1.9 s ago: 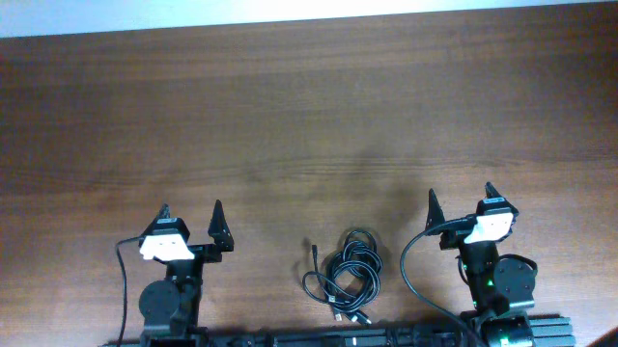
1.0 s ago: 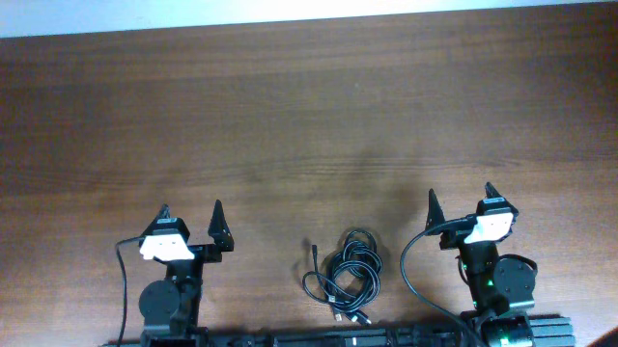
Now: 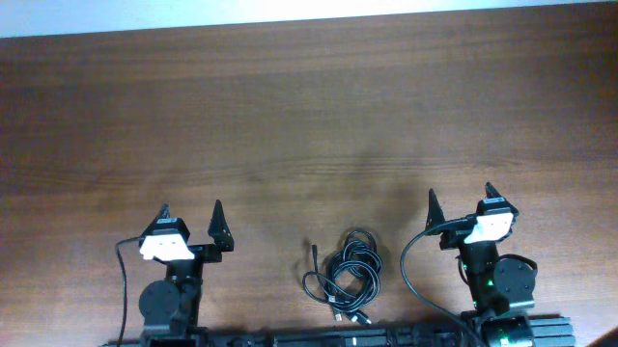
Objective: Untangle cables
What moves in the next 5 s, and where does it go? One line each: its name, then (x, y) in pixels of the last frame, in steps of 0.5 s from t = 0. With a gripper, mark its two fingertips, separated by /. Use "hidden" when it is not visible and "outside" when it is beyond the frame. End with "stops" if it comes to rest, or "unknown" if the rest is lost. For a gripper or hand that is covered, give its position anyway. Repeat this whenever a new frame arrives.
tangled black cable bundle: (349, 276) (349, 276) (349, 276) (349, 276) (349, 276) (347, 266) (342, 220) (336, 173) (349, 159) (374, 168) (389, 175)
robot's left gripper: (169, 205)/(218, 201) (163, 208)/(214, 204) (196, 177)/(246, 187) (305, 229)/(333, 264) (343, 235)/(364, 278) (347, 234)/(362, 268) (359, 240)/(359, 241) (320, 142)/(321, 143) (343, 150)/(343, 150) (365, 144)/(365, 144) (366, 145)/(367, 145)
robot's right gripper: (433, 191)/(484, 185) (433, 191)/(484, 185) (434, 191)/(485, 185) (434, 191)/(485, 185) (434, 191)/(485, 185) (434, 191)/(485, 185) (434, 191)/(485, 185) (434, 191)/(485, 185) (434, 191)/(485, 185) (427, 198)/(478, 181) (428, 206)/(478, 179)

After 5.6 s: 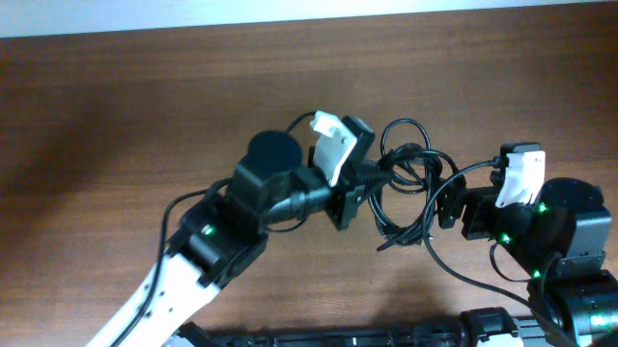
tangled black cable bundle: (406, 183) (380, 184) (393, 174) (409, 180) (399, 181) (362, 158) (379, 176) (393, 195) (382, 176) (386, 155) (383, 158)
robot's left gripper: (391, 172)/(391, 173) (339, 161)/(340, 161) (357, 149)/(358, 149) (391, 180)/(391, 181) (386, 183)/(386, 183) (332, 141)/(332, 141) (341, 165)/(341, 165) (365, 192)/(365, 192) (318, 142)/(359, 190) (339, 152)/(362, 159) (355, 153)/(355, 153)
robot's right gripper: (436, 180)/(489, 175) (432, 183)/(484, 173) (396, 217)/(430, 185) (424, 188)/(473, 177) (411, 187)/(447, 167) (396, 199)/(432, 169) (421, 152)/(468, 144) (388, 197)/(399, 171) (400, 163)/(401, 163) (404, 150)/(405, 149) (403, 150)/(403, 150)

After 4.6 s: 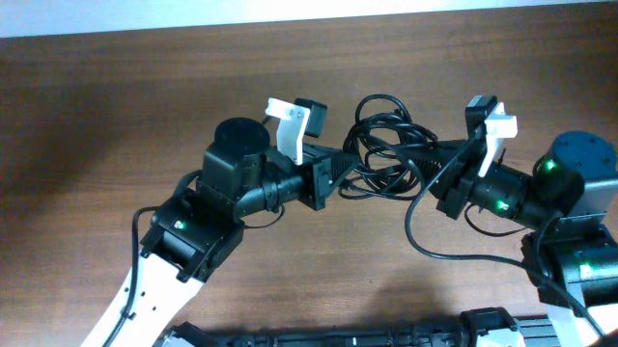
tangled black cable bundle: (386, 150) (382, 160) (385, 157) (388, 158) (390, 162) (384, 169) (381, 183) (378, 196) (371, 185) (343, 167) (355, 158)
robot's left gripper: (356, 158)/(356, 158) (353, 155)/(353, 155) (269, 119)/(323, 171) (349, 147)/(368, 161) (365, 161)/(365, 161) (332, 144)/(334, 163) (316, 131)/(323, 186) (363, 134)/(376, 199) (352, 141)/(352, 142) (332, 142)/(333, 143) (317, 131)/(318, 131)
robot's right gripper: (403, 150)/(403, 149) (404, 154)/(404, 154) (404, 157)/(405, 156) (405, 151)/(405, 151) (405, 153)/(406, 153) (402, 165)/(402, 165) (396, 168)/(396, 168) (391, 183)/(391, 182) (391, 184)/(413, 161) (394, 164)/(419, 139) (401, 158)/(432, 142)

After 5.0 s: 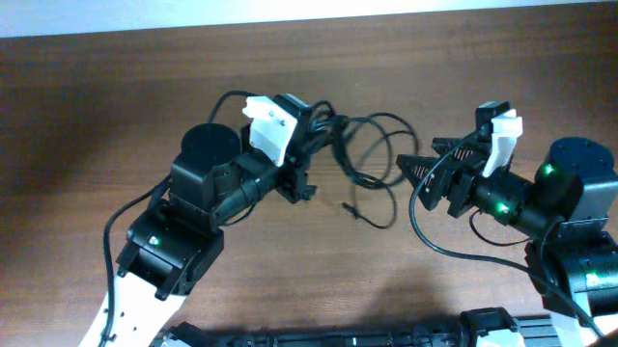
tangled black cable bundle: (356, 157) (386, 185) (352, 184) (378, 202) (396, 211) (402, 185) (400, 190) (393, 189) (386, 180) (385, 182) (395, 181)
robot's left gripper: (323, 131)/(324, 132) (354, 154)/(355, 155) (318, 154)/(319, 155) (342, 170)/(343, 171) (381, 177)/(381, 179) (351, 138)/(383, 172) (368, 142)/(398, 162) (383, 143)/(383, 144) (364, 137)/(364, 138) (381, 164)/(382, 165) (376, 153)/(376, 154)
robot's right gripper: (401, 159)/(431, 143) (427, 171)/(467, 170) (404, 173)/(442, 155) (386, 194)/(404, 147) (394, 173)/(394, 172) (421, 136)/(422, 136) (411, 140)/(411, 140) (410, 146)/(410, 146) (414, 160)/(434, 152) (407, 155)/(410, 152) (435, 154)/(435, 154)

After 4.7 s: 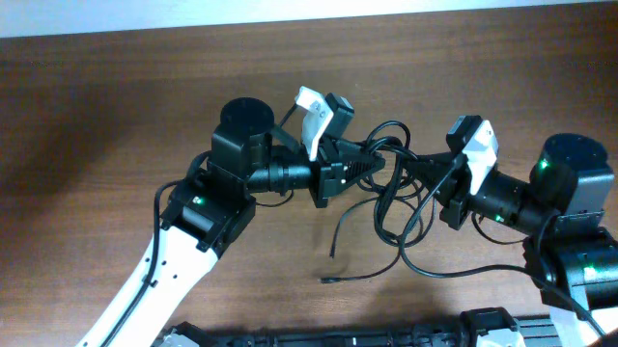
tangled black cable bundle: (388, 190) (399, 175) (378, 173) (372, 168) (366, 161) (357, 144) (353, 137) (364, 143) (355, 140) (328, 130) (301, 120)
robot's left gripper: (383, 162)/(383, 162) (371, 151)/(371, 152) (361, 153)/(361, 153) (375, 155)/(375, 156) (329, 123)/(329, 123) (334, 127)/(335, 128) (336, 105)/(336, 106) (360, 115)/(360, 116) (265, 60)/(265, 60) (176, 35)/(176, 35) (232, 50)/(232, 50)
robot's right gripper: (406, 161)/(406, 161) (438, 164)/(442, 164) (399, 165)/(422, 138) (404, 156)/(404, 156) (418, 147)/(419, 147) (398, 181)/(438, 160) (381, 190)/(410, 170) (383, 164)/(418, 157) (408, 178)/(454, 176) (415, 181)/(462, 180) (382, 201)/(411, 176)

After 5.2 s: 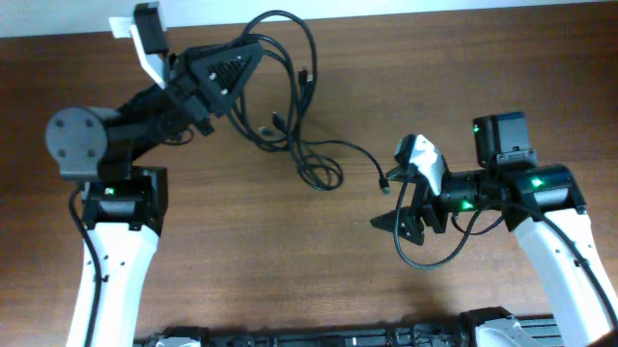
tangled black cable bundle: (290, 116) (295, 115) (299, 114) (337, 152) (344, 159) (352, 153) (359, 158) (365, 165) (372, 172) stops
robot's left gripper: (262, 50)/(262, 50) (316, 50)/(316, 50) (281, 66)/(288, 64) (275, 126)/(312, 139) (321, 139)/(333, 197) (367, 130)/(365, 185) (387, 157)/(387, 157) (364, 145)/(364, 145) (393, 162)/(393, 162) (401, 176)/(401, 176) (401, 180)/(401, 180)
robot's right gripper: (374, 221)/(386, 178) (352, 227)/(354, 197) (347, 230)/(347, 229) (357, 203)/(357, 203) (357, 195)/(357, 195) (357, 192)/(357, 192) (360, 197)/(357, 184) (403, 168)/(406, 159) (403, 170)/(408, 159) (406, 151)/(417, 140) (426, 143)/(454, 140)

